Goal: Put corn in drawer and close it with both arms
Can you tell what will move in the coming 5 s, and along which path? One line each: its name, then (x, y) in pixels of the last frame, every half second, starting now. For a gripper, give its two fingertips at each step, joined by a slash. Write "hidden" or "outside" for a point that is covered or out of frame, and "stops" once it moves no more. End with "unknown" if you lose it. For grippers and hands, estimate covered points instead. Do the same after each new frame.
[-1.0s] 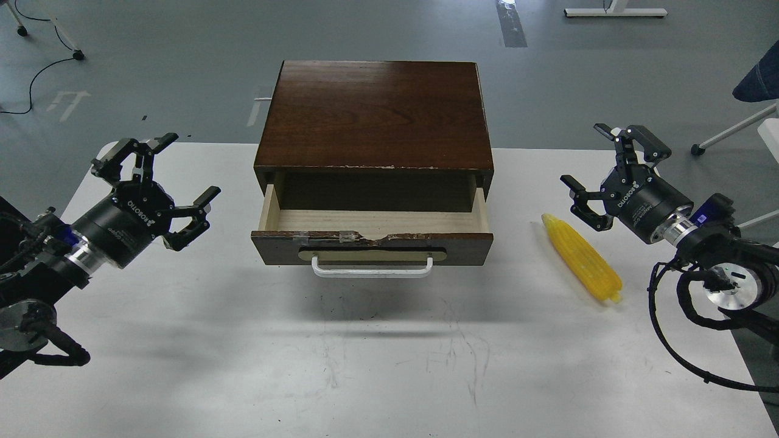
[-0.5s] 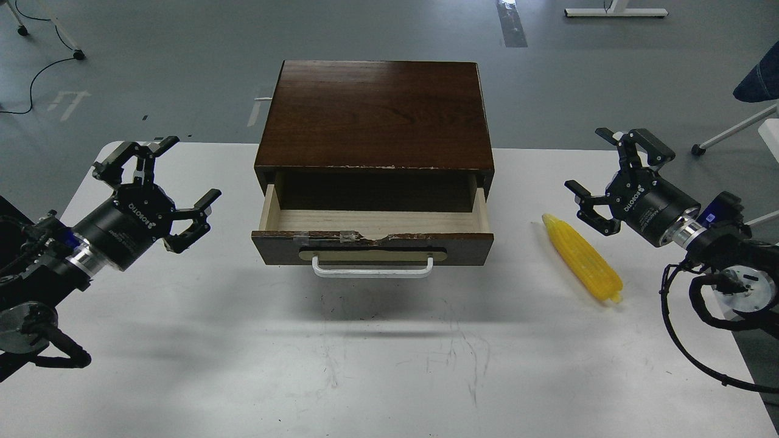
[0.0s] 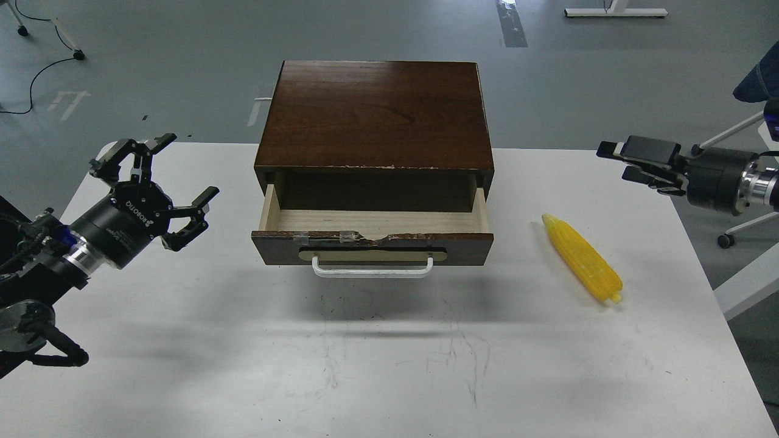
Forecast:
yellow corn cob: (582, 258) (582, 258) (582, 252) (583, 229) (557, 161) (448, 73) (378, 151) (375, 183) (383, 208) stops
robot's left gripper: (165, 132)/(207, 180) (163, 131)/(205, 179) (161, 130)/(203, 179) (160, 129)/(203, 178) (157, 128)/(200, 177) (148, 125)/(191, 175) (143, 125)/(186, 175) (141, 126)/(184, 176) (70, 108)/(118, 157) (64, 19)/(115, 78) (345, 145)/(333, 146)
robot's right gripper: (599, 159)/(625, 178) (605, 242)/(643, 239) (578, 262)/(610, 256) (578, 271)/(581, 271) (558, 97)/(561, 97) (411, 117)/(416, 113) (395, 186)/(404, 163) (386, 205)/(404, 154) (417, 62)/(455, 55) (614, 68)/(597, 117) (615, 131)/(601, 175)

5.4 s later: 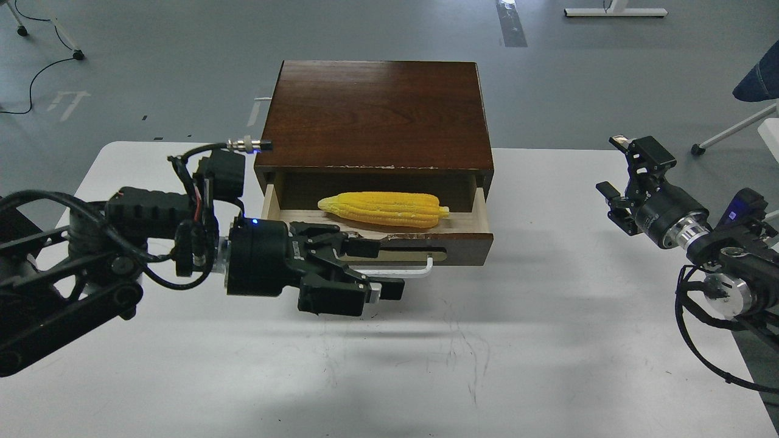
yellow corn cob: (382, 209) (382, 209) (382, 209) (382, 209) (382, 208) (382, 193) (382, 183) hidden hidden hidden hidden
wooden drawer with white handle: (372, 224) (372, 224) (372, 224) (372, 224) (372, 223) (370, 211) (371, 202) (373, 191) (374, 185) stops
robot's left gripper: (412, 303)/(396, 272) (405, 343)/(405, 343) (380, 298)/(380, 298) (379, 282)/(379, 282) (373, 274)/(373, 274) (367, 257)/(367, 257) (364, 241)/(364, 241) (361, 224)/(361, 224) (360, 215)/(360, 215) (366, 248)/(351, 256) (232, 136)/(254, 183)
robot's right gripper: (615, 139)/(601, 182) (615, 146)/(601, 189) (610, 155)/(596, 197) (607, 155)/(593, 197) (606, 161)/(593, 203) (598, 166)/(585, 208) (599, 171)/(586, 212) (599, 176)/(587, 217) (600, 176)/(588, 217) (602, 175)/(589, 216) (602, 167)/(587, 208)

